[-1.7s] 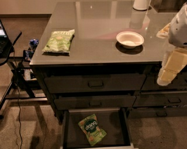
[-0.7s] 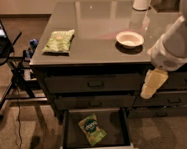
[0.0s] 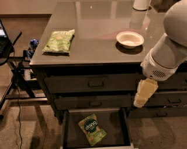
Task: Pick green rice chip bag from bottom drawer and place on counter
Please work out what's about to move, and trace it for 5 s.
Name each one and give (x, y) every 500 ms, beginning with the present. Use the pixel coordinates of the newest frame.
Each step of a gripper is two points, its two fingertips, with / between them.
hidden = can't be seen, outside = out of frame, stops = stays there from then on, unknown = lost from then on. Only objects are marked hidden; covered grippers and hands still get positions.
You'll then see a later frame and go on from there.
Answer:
robot gripper: (137, 105)/(141, 65) (131, 115)/(135, 78) (124, 125)/(129, 91) (120, 132)/(125, 100) (118, 138)/(122, 106) (112, 147)/(115, 118) (108, 148)/(112, 123) (105, 148)/(109, 126) (101, 148)/(106, 125) (97, 148)/(103, 126) (91, 148)/(98, 127)

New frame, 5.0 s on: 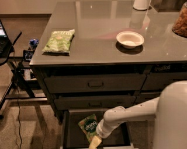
robot gripper: (91, 148)/(98, 127) (88, 147)/(97, 126) (87, 146)/(97, 125) (86, 144)/(97, 124) (86, 142)/(97, 123) (85, 142)/(96, 123) (85, 140)/(96, 123) (85, 138)/(96, 122) (86, 137)/(96, 122) (85, 138)/(95, 123) (84, 139)/(94, 124)

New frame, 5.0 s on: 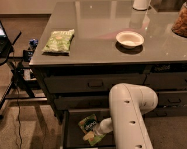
green dang rice chip bag: (92, 130) (92, 130) (92, 130) (92, 130) (91, 131) (90, 132) (89, 132) (89, 133) (89, 132) (89, 132) (91, 131)
robot gripper: (84, 139)/(94, 124) (83, 139)/(93, 124) (83, 139)/(93, 124) (82, 139)/(93, 125) (84, 137)/(91, 127) (86, 136)/(90, 130) (86, 135)/(89, 131) (86, 135)/(89, 132) (86, 135)/(89, 131) (87, 134)/(89, 131) (89, 132)/(91, 129)

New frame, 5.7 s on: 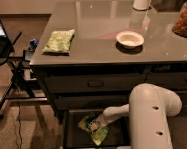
green dang rice chip bag: (94, 129) (96, 129) (98, 130) (99, 130) (100, 128) (101, 125) (102, 122) (103, 120) (105, 117) (104, 117) (105, 111)
robot gripper: (91, 129)/(93, 126) (94, 129)/(96, 126) (96, 130)/(98, 127) (96, 130)/(98, 127) (97, 128)/(99, 125) (98, 126)/(100, 122) (99, 123)/(101, 119) (100, 121)/(102, 117) (101, 118)/(103, 114) (100, 118)/(102, 115) (101, 112)/(103, 108)

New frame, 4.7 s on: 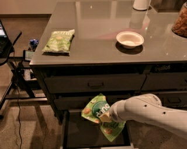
green dang rice chip bag: (104, 117) (105, 108) (105, 102) (106, 97) (107, 89) (106, 78) (105, 72) (99, 54) (98, 47) (98, 40) (95, 39)
robot gripper: (100, 118)/(102, 115) (101, 110)/(103, 106) (102, 104)/(104, 100) (102, 99)/(104, 95) (104, 92)/(106, 88) (103, 82)/(105, 78) (101, 76)/(103, 72) (95, 58)/(97, 54) (95, 50)/(97, 46) (95, 43)/(97, 39) (92, 41)/(94, 37)

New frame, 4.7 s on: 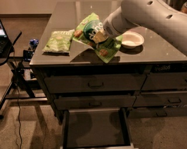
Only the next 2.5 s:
green dang rice chip bag: (98, 38) (94, 39) (90, 41) (89, 41) (90, 40) (90, 42)
robot gripper: (94, 41)/(96, 37) (90, 41)/(92, 37) (86, 41)/(89, 37) (86, 41)/(88, 37) (87, 40)/(89, 36) (83, 42)/(91, 33)

